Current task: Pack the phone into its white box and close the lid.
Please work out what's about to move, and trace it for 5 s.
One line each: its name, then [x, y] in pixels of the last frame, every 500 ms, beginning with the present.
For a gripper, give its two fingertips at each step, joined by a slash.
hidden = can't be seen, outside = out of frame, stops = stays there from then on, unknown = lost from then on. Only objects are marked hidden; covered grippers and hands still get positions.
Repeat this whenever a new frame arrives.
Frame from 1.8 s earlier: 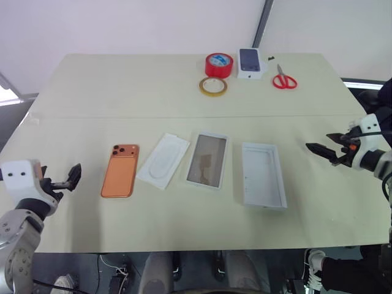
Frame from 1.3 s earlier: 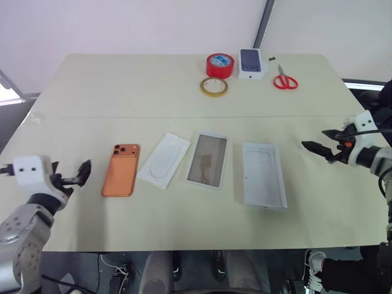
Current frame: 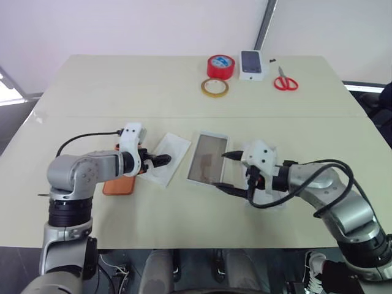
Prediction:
white paper insert tray: [164, 160] [160, 152] [157, 144] [168, 140] [184, 148] [193, 159] stops
white box base with brown interior: [208, 160] [204, 163] [200, 165] [198, 164] [196, 162] stops
left gripper: [171, 157]/[157, 162] [161, 151]/[153, 158] [151, 145]/[148, 154] [158, 142]/[158, 153] [175, 150]/[178, 160] [191, 155]/[185, 163] [177, 155]/[157, 155] [159, 165]/[136, 156] [146, 169]/[123, 159] [128, 164]/[106, 163] [129, 168]/[112, 175]
right gripper: [212, 184]/[221, 155] [205, 188]/[213, 162] [198, 193]/[206, 169] [198, 188]/[203, 165] [213, 177]/[218, 156] [219, 170]/[225, 150] [206, 155]/[209, 146] [194, 148]/[194, 145] [183, 147]/[184, 145] [163, 155]/[164, 153] [140, 177]/[141, 175]

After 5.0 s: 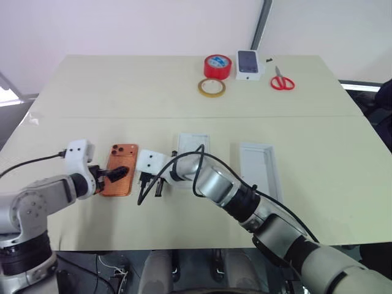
orange phone: [120, 170] [126, 168] [131, 165] [135, 165] [138, 163] [145, 151] [178, 153] [194, 155] [196, 158] stops
left gripper: [129, 168]/[112, 175] [136, 165]/[120, 172] [143, 162]/[128, 169] [147, 159]/[133, 168] [140, 160]/[135, 166] [142, 149]/[138, 155] [176, 149]/[172, 155] [196, 149]/[188, 156] [196, 151]/[184, 158] [168, 150]/[149, 149] [179, 155]/[172, 156]
right gripper: [140, 177]/[141, 175] [143, 176]/[144, 174] [146, 175]/[146, 173] [148, 175]/[148, 172] [157, 171]/[158, 169] [171, 161]/[171, 159] [203, 157]/[204, 155] [218, 155]/[219, 153] [221, 158]/[222, 156] [225, 156]/[226, 154] [219, 161]/[219, 159]

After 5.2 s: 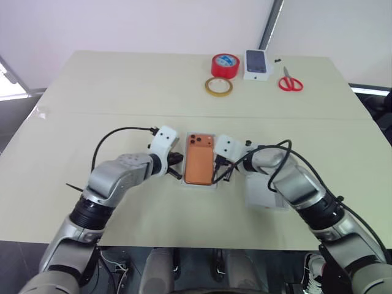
orange phone: [200, 159] [231, 171] [257, 181] [257, 181] [257, 181] [256, 180] [254, 179] [254, 179] hidden hidden hidden
white box base with brown interior: [200, 160] [232, 172] [258, 182] [258, 182] [258, 182] [257, 182] [254, 181] [254, 181] [254, 181] hidden hidden
white box lid with orange phone picture: [263, 175] [281, 182] [306, 189] [306, 187] [308, 187] [287, 169] [238, 136] [223, 174] [247, 178] [249, 178] [251, 178]
left gripper: [184, 157]/[183, 159] [214, 166]/[213, 168] [235, 177]/[234, 179] [215, 171]/[213, 173] [218, 186]/[217, 187] [206, 175]/[205, 176] [178, 152]/[176, 154] [207, 161]/[205, 163] [234, 165]/[233, 167] [232, 172]/[231, 174] [230, 180]/[229, 182]
right gripper: [216, 163]/[216, 160] [247, 174]/[248, 171] [271, 180]/[272, 178] [279, 176]/[284, 169] [279, 182]/[295, 176] [263, 165]/[271, 164] [225, 130]/[232, 134] [216, 159]/[223, 163] [259, 157]/[272, 151] [263, 163]/[271, 158] [266, 169]/[269, 166]

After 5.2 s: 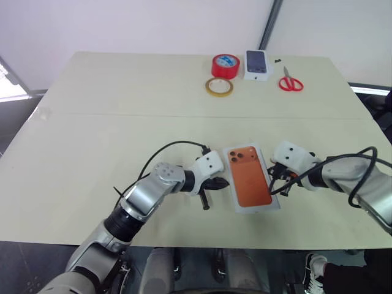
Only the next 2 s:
white box lid with orange phone picture: [251, 178] [254, 177] [257, 177] stops
left gripper: [229, 183]/[228, 184] [233, 180]/[232, 182] [234, 173]/[233, 175] [234, 162]/[233, 164] [234, 151]/[233, 153]
right gripper: [267, 171]/[268, 169] [271, 170]/[272, 168] [275, 170]/[276, 168] [279, 173]/[280, 170] [282, 175]/[284, 173]

